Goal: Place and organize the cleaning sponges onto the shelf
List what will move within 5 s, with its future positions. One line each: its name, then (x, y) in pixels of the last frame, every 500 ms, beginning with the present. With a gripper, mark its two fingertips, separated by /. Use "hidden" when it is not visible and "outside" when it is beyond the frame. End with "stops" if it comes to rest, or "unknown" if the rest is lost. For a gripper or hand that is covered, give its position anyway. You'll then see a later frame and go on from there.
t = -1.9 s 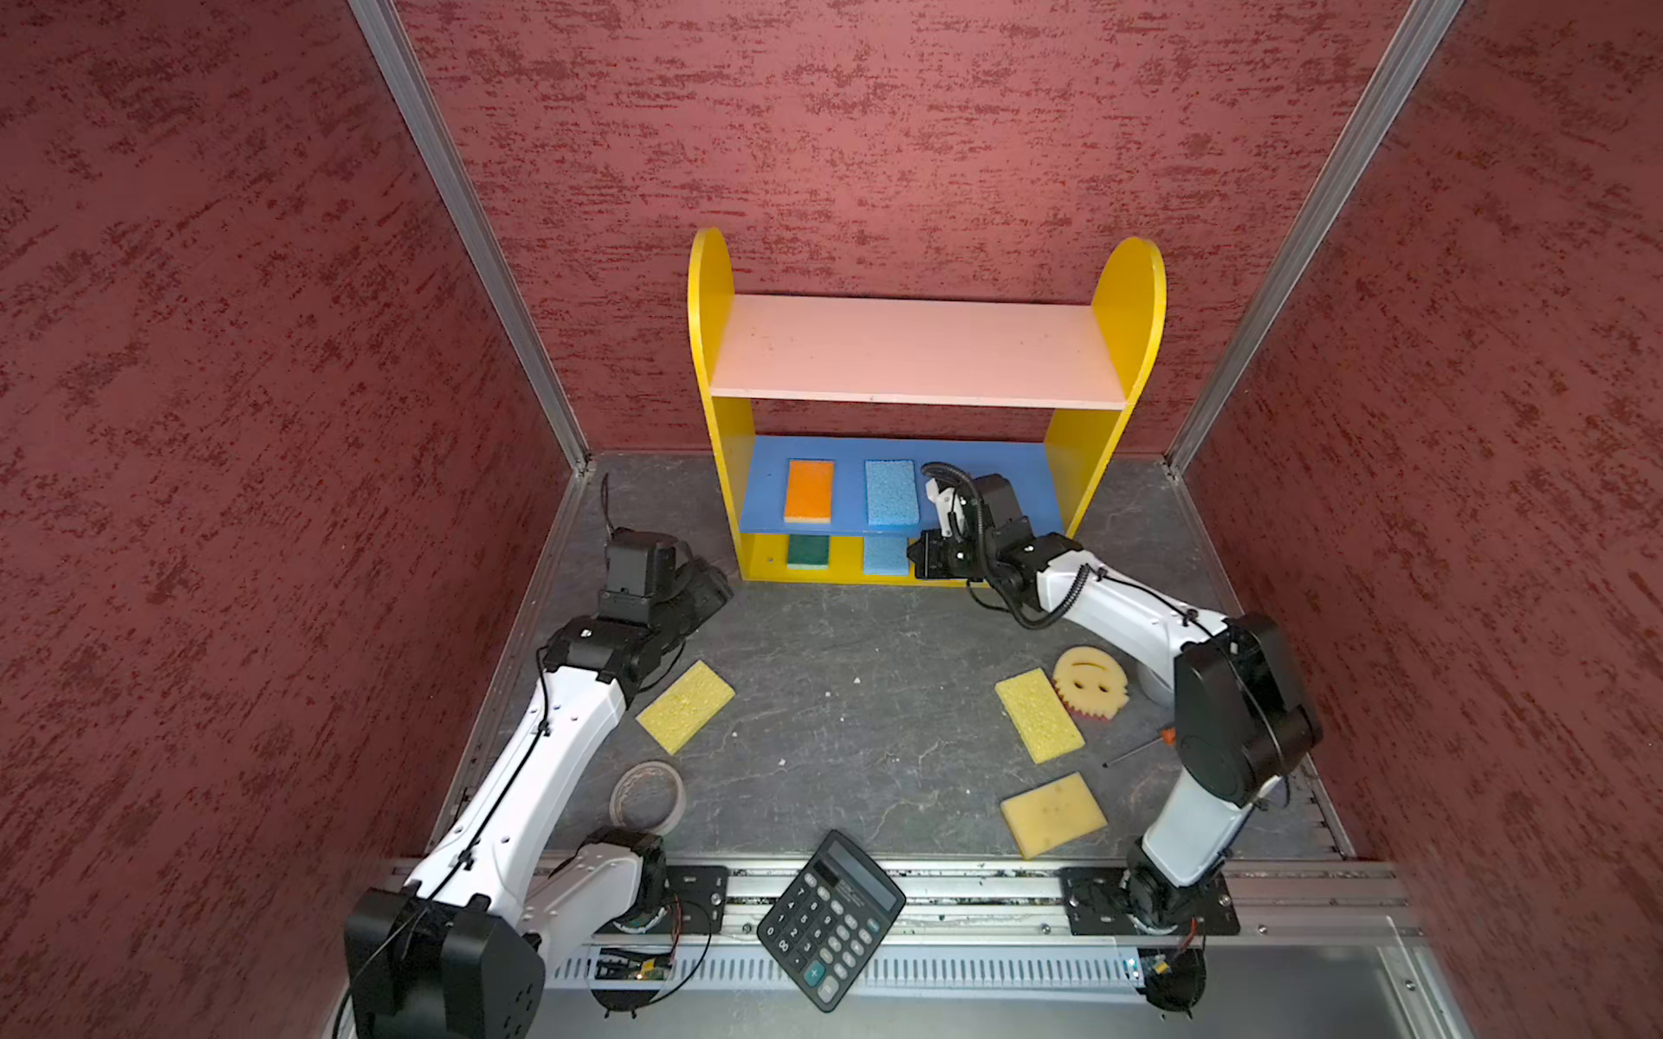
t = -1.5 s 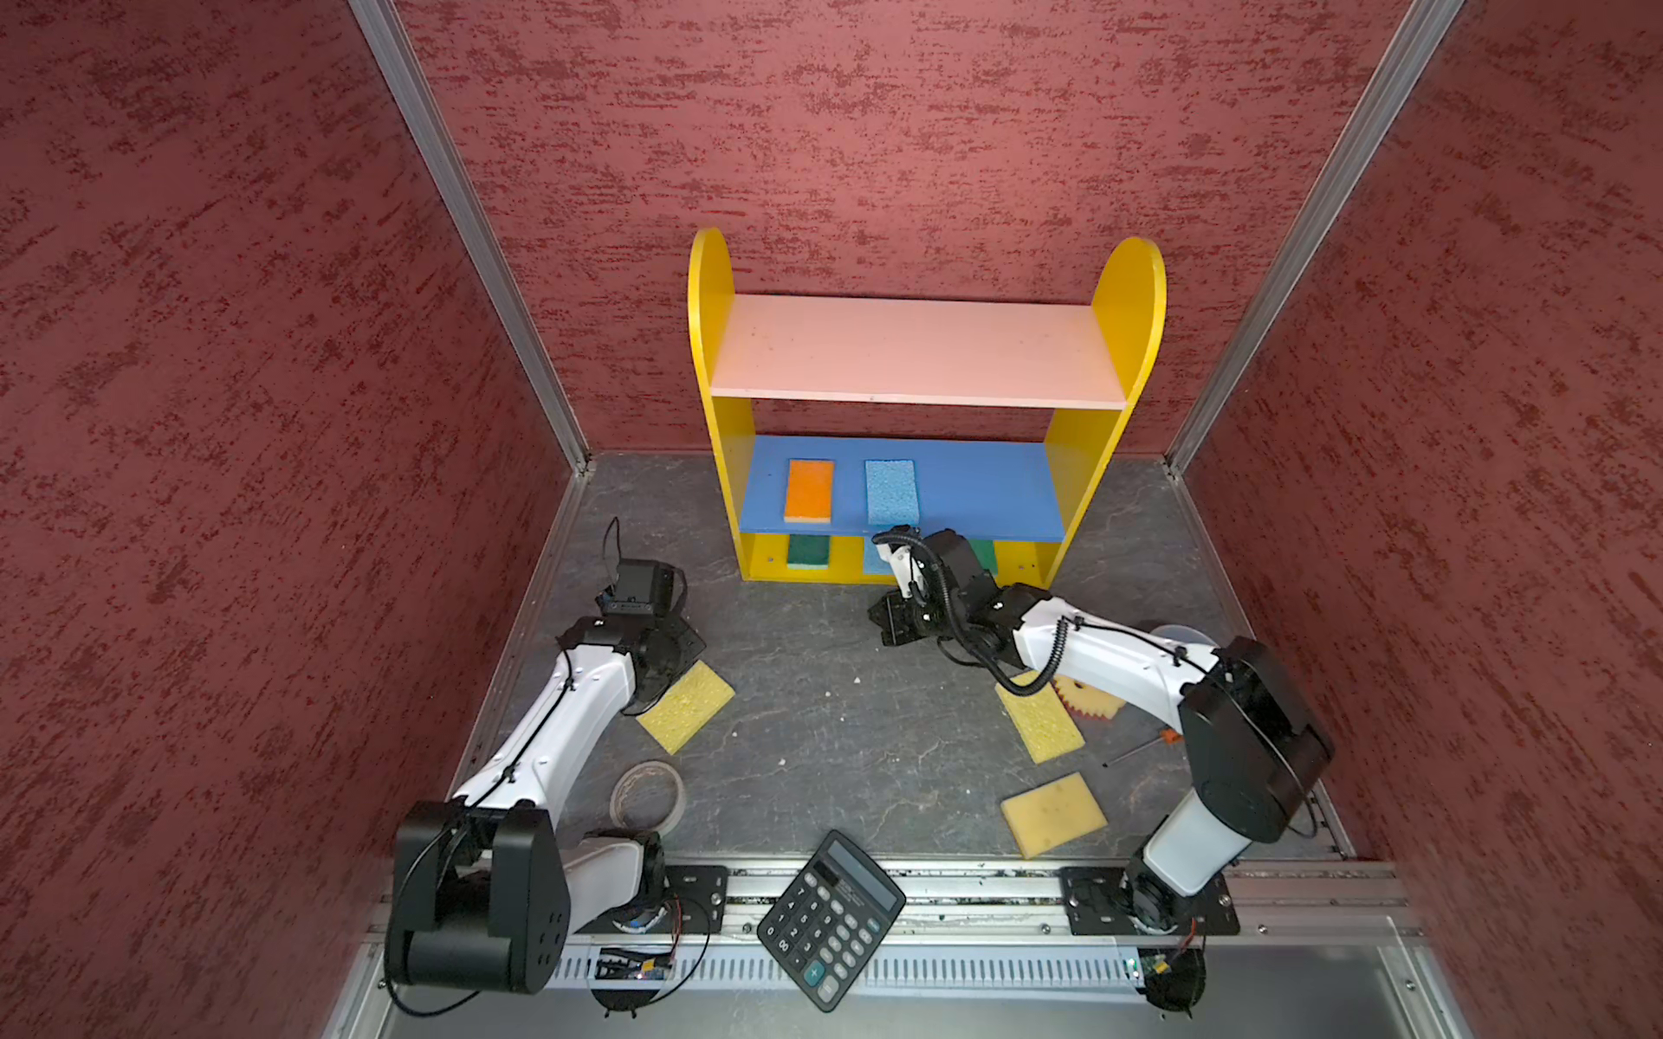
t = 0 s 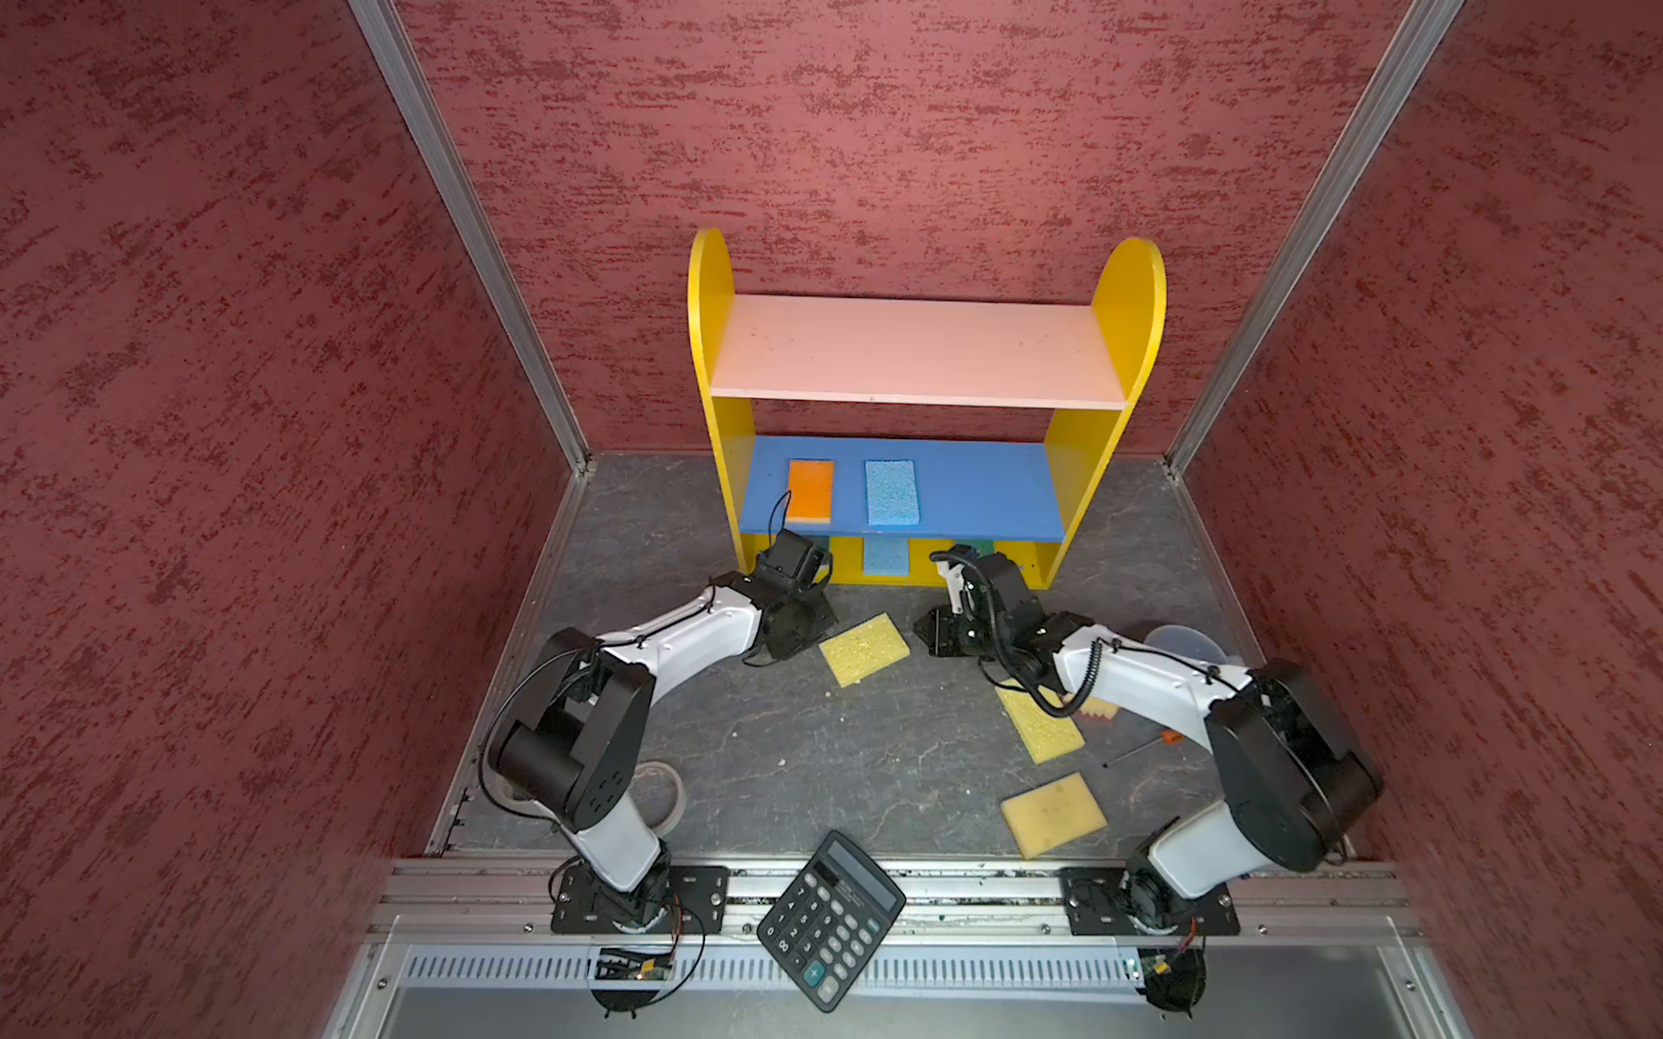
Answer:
yellow sponge: (863, 649) (863, 649) (870, 657) (899, 662) (907, 660) (907, 660) (907, 660) (907, 660) (907, 660) hidden (907, 660)
blue sponge: (891, 491) (891, 491) (891, 491) (891, 491) (891, 491) (891, 491) (891, 493) (890, 530) (870, 587) (816, 683) (816, 688)
robot's left gripper: (821, 630)/(822, 629) (817, 632)/(818, 631) (836, 650)/(837, 650) (872, 675)/(873, 675) (863, 646)/(864, 645) (779, 604)/(786, 599) (703, 610)/(728, 589) (705, 617)/(730, 595) (707, 616)/(732, 592) (710, 613)/(735, 588) (725, 615)/(748, 591)
robot's right gripper: (912, 629)/(918, 629) (908, 656)/(912, 657) (905, 650)/(922, 656) (921, 634)/(942, 641) (932, 633)/(954, 638) (919, 513)/(942, 515) (906, 491)/(925, 494) (905, 498)/(905, 498) (888, 588)/(888, 588) (835, 676)/(835, 676) (864, 662)/(879, 659)

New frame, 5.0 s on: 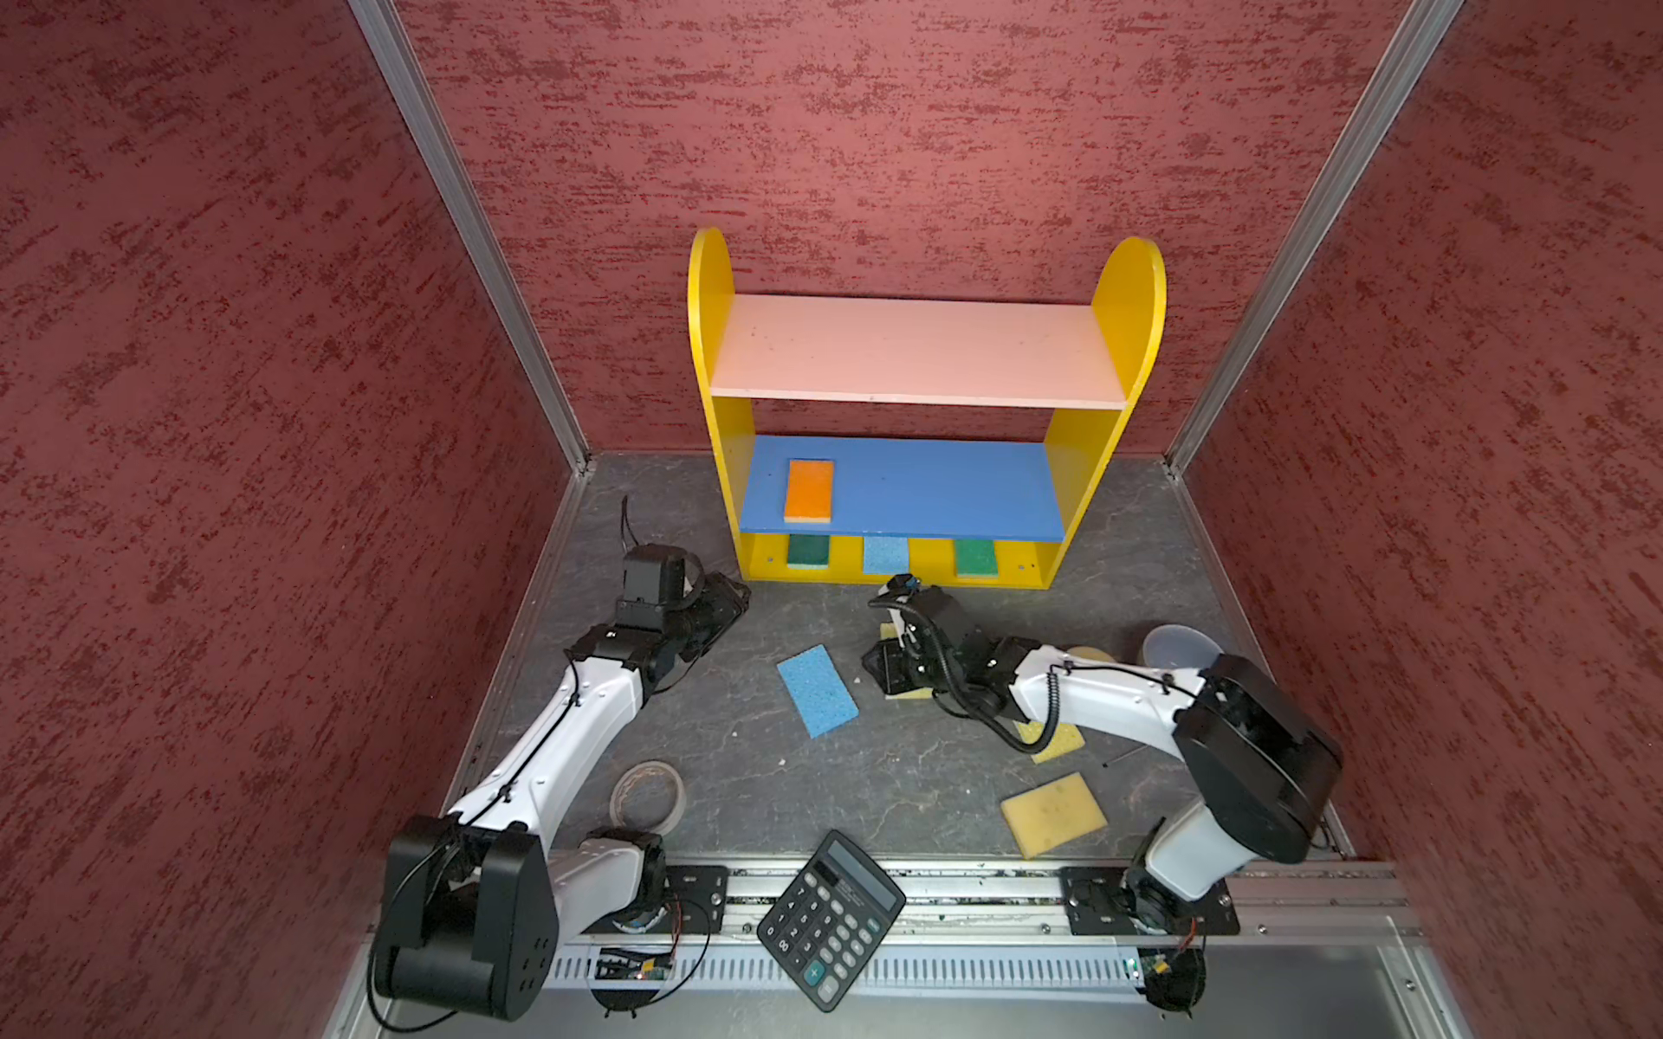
yellow sponge: (907, 660) (903, 658) (900, 641) (905, 526) (900, 490) stops
robot's right gripper: (864, 662)/(879, 659) (914, 674)/(934, 674) (918, 667)/(918, 667) (924, 531)/(924, 531) (914, 494)/(914, 494) (913, 502)/(913, 502) (915, 501)/(915, 501) (912, 504)/(920, 505) (913, 490)/(924, 492) stops

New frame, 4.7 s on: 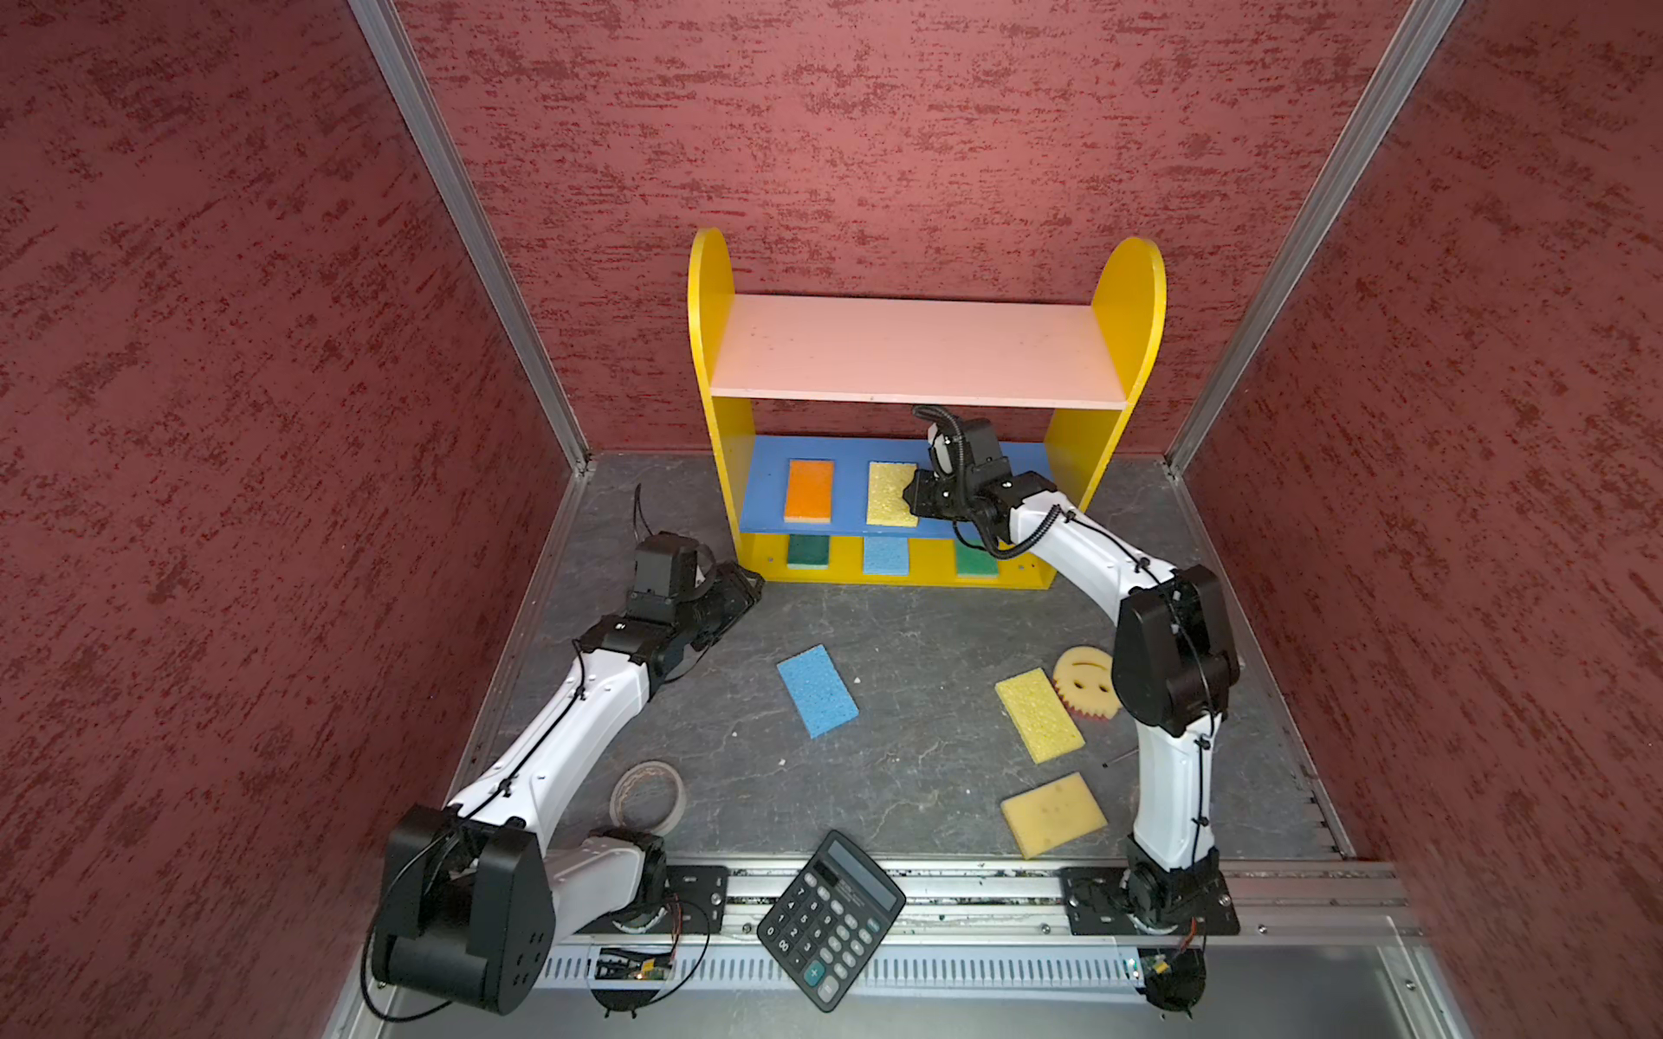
yellow sponge: (1039, 714) (1039, 714) (1039, 714) (1027, 709) (948, 691) (899, 679) (898, 678) (901, 667) (919, 620) (950, 546) (969, 500)
robot's right gripper: (908, 492)/(920, 494) (916, 495)/(933, 496) (988, 589)/(1005, 590) (1025, 698)/(1025, 698) (905, 666)/(905, 666) (906, 629)/(911, 629) (918, 672)/(941, 671) (915, 676)/(915, 676) (957, 607)/(957, 607) (1003, 526)/(1003, 526) (992, 503)/(992, 503)

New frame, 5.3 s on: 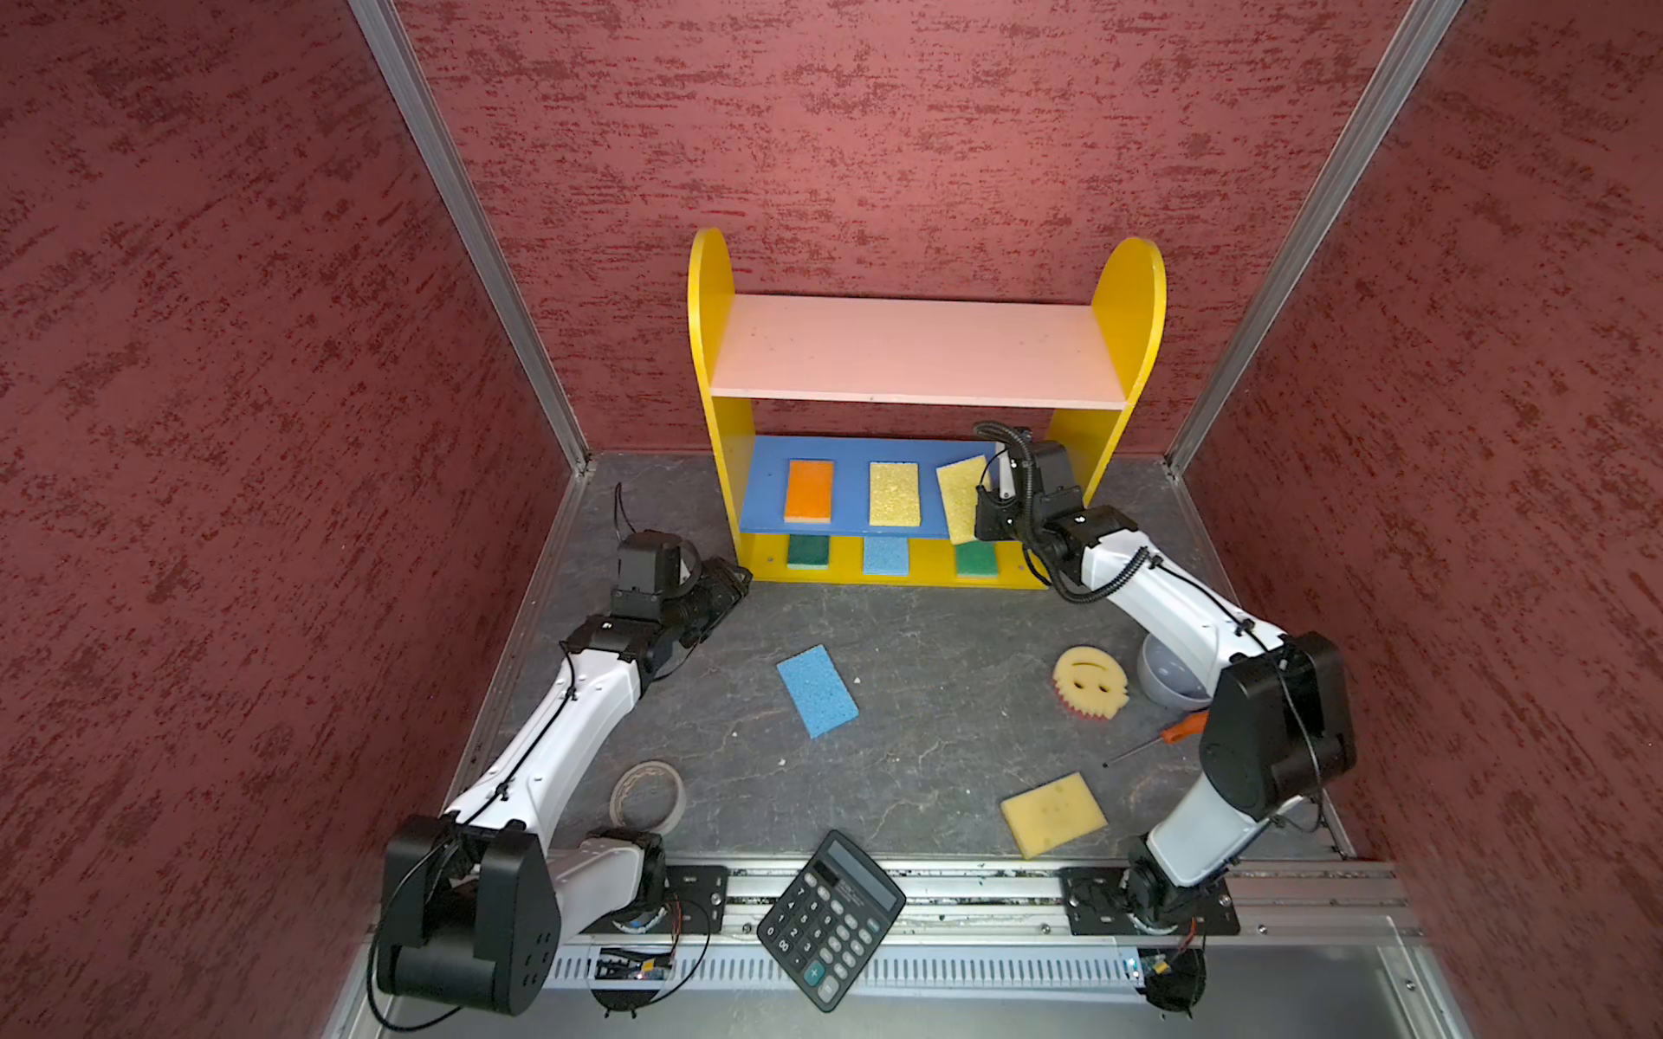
blue sponge: (816, 688) (816, 688) (816, 688) (816, 688) (816, 688) (816, 688) (816, 688) (816, 688) (816, 688) (811, 688) (795, 620)
robot's right gripper: (989, 504)/(989, 504) (992, 505)/(992, 505) (999, 501)/(999, 501) (995, 501)/(1002, 502) (992, 492)/(1001, 493) (979, 527)/(979, 527) (975, 529)/(975, 529) (980, 527)/(980, 527) (897, 612)/(914, 609) (839, 711)/(855, 706) (840, 697)/(840, 697)

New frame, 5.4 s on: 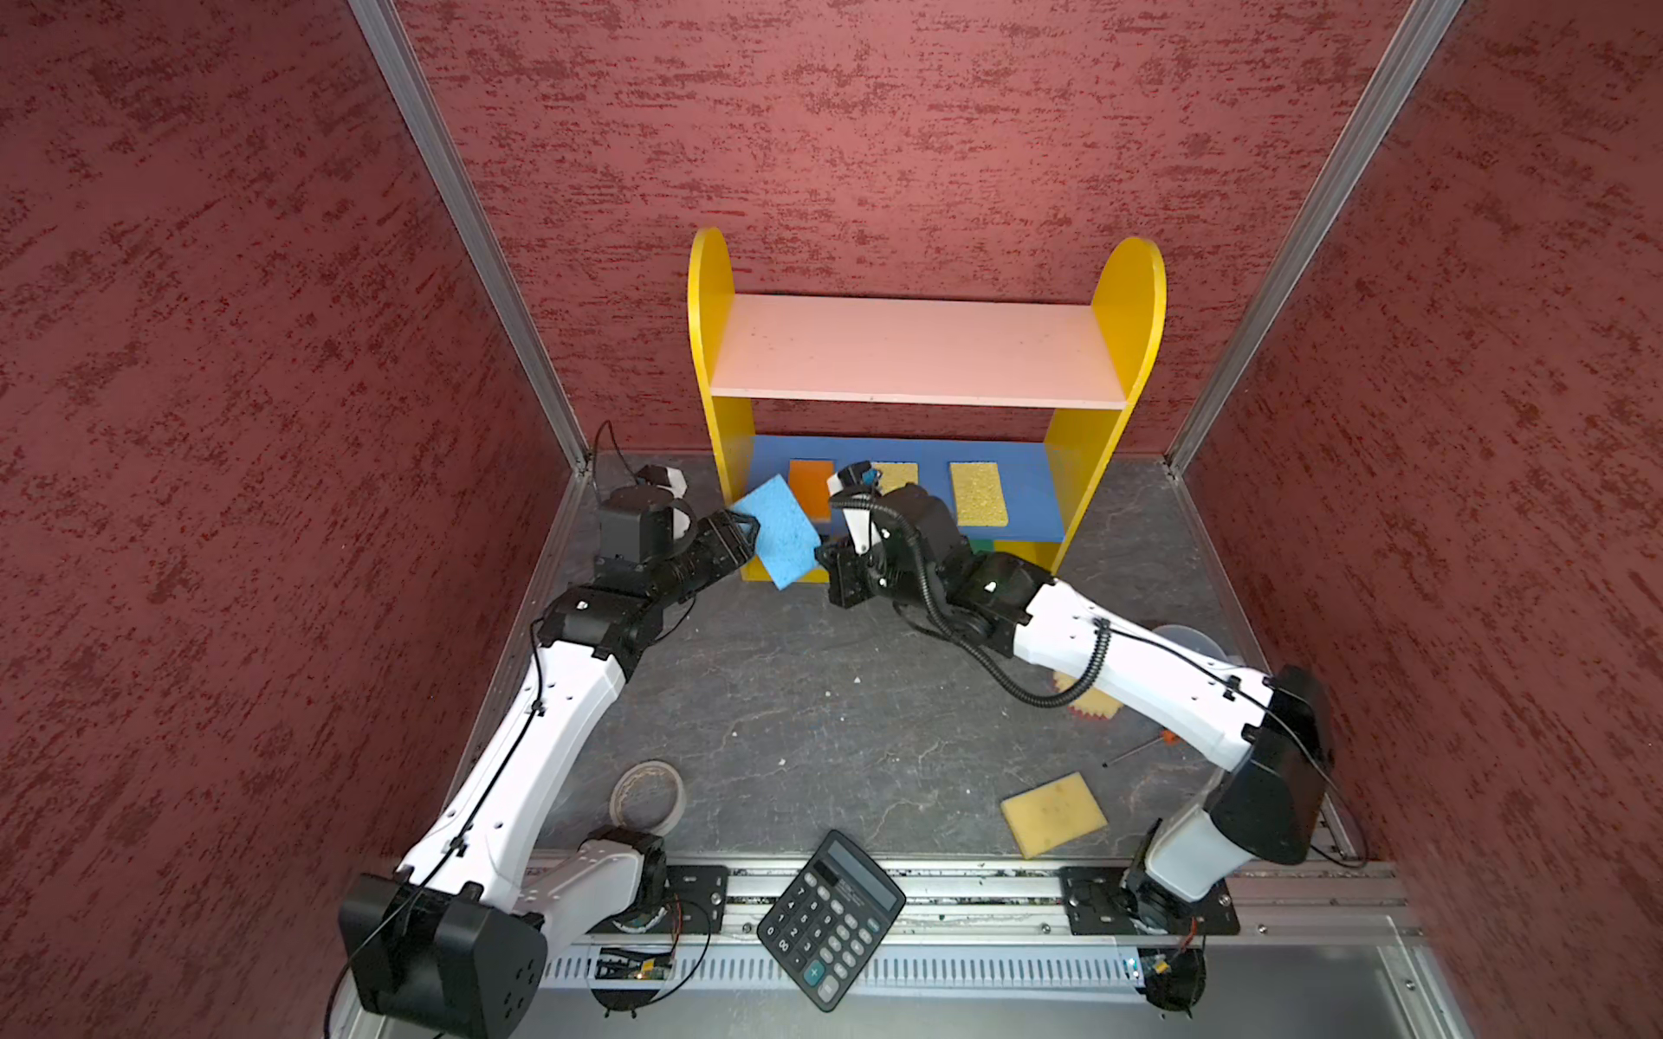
blue sponge: (777, 530) (805, 344) (812, 288) (810, 300) (808, 317) (798, 338) stops
robot's left gripper: (727, 543)/(756, 524) (730, 410)/(769, 402) (769, 276)/(811, 269) (788, 289)/(816, 284) (811, 317)/(832, 312) (793, 328)/(809, 321) (801, 318)/(818, 311) (787, 349)/(806, 342) (877, 580)/(911, 588) (975, 711)/(1018, 741) (1034, 773)/(1065, 806)
robot's right gripper: (819, 552)/(819, 552) (859, 366)/(859, 366) (851, 326)/(851, 326) (838, 354)/(838, 354) (833, 360)/(835, 361) (827, 356)/(841, 359) (841, 345)/(864, 349) (922, 410)/(945, 411) (1046, 589)/(1065, 592) (1065, 650)/(1077, 657) (1077, 637)/(1090, 646)

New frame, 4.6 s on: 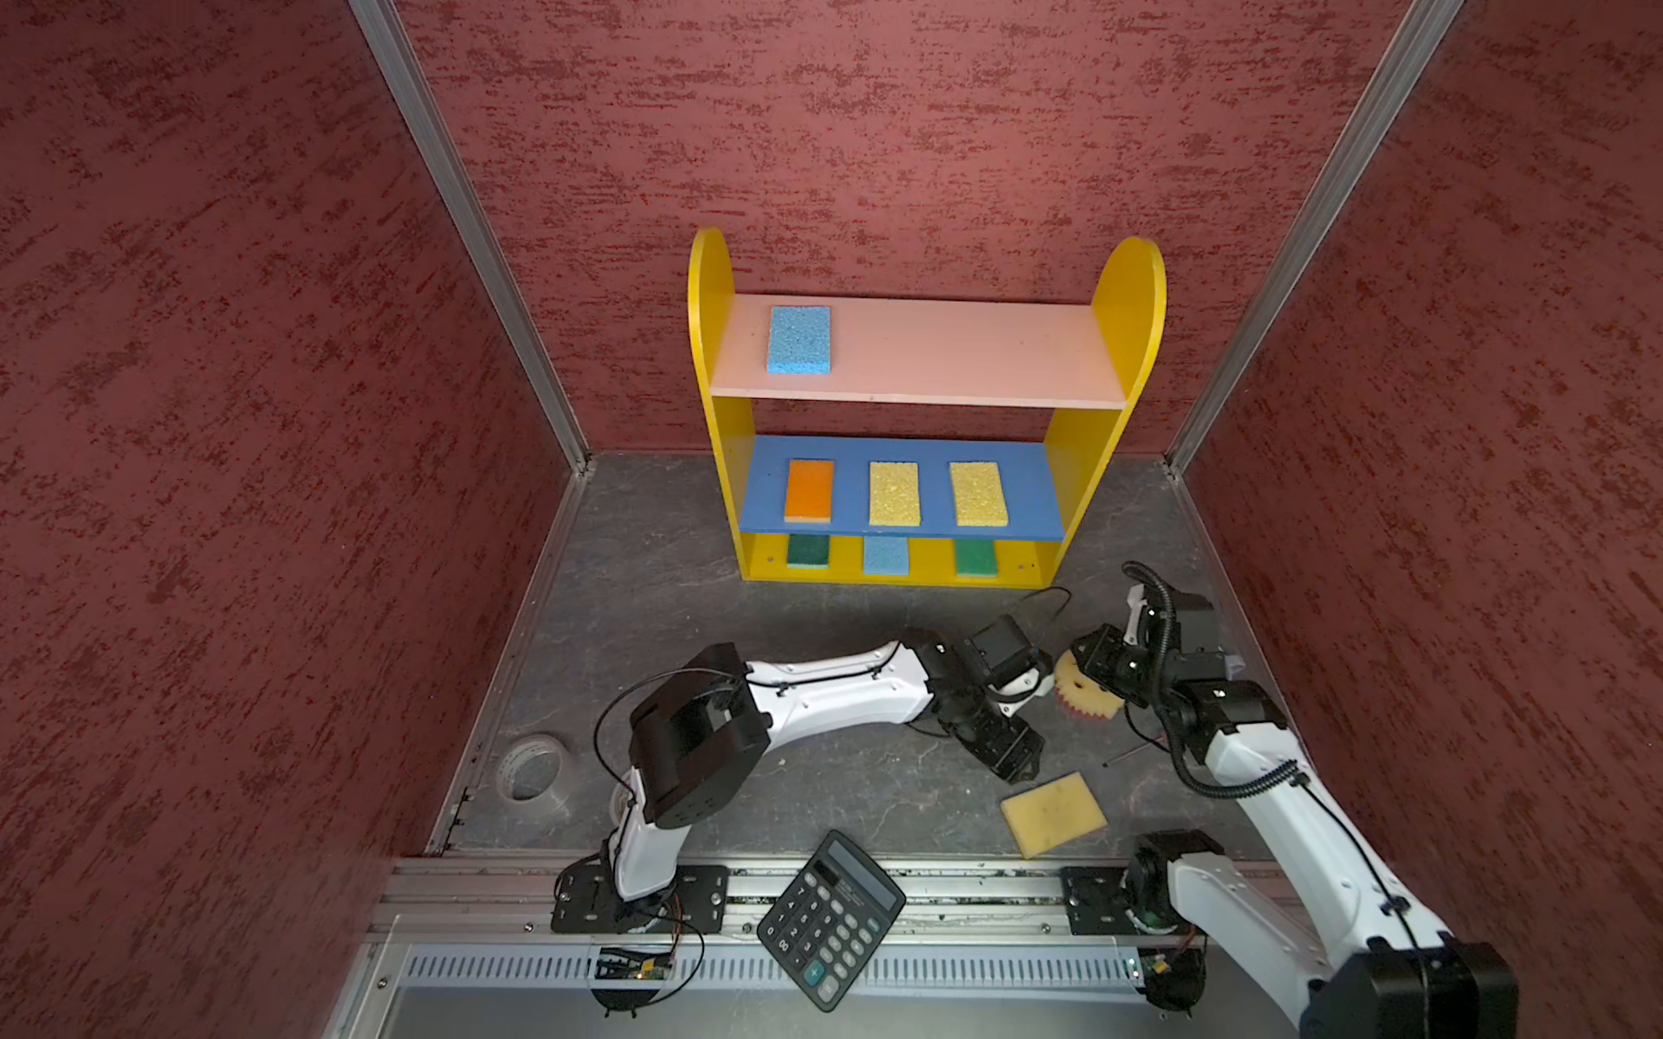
tan-yellow sponge: (1052, 813) (1052, 813) (1052, 813) (1008, 745) (982, 536) (961, 432) (940, 367) (920, 351) (901, 335) (900, 344) (905, 348)
robot's left gripper: (992, 740)/(1033, 774) (1032, 776)/(1062, 809) (1034, 792)/(1045, 804) (1002, 759)/(1003, 760) (960, 537)/(962, 538) (905, 369)/(906, 369) (915, 364)/(916, 364) (890, 336)/(891, 336) (877, 340)/(879, 340) (871, 343)/(889, 342) (873, 341)/(907, 340)
robot's right gripper: (1070, 645)/(1081, 652) (1083, 636)/(1097, 646) (1094, 638)/(1109, 649) (1096, 640)/(1112, 650) (1070, 577)/(1097, 588) (1017, 544)/(1049, 549) (971, 418)/(1005, 419) (928, 366)/(958, 367) stops

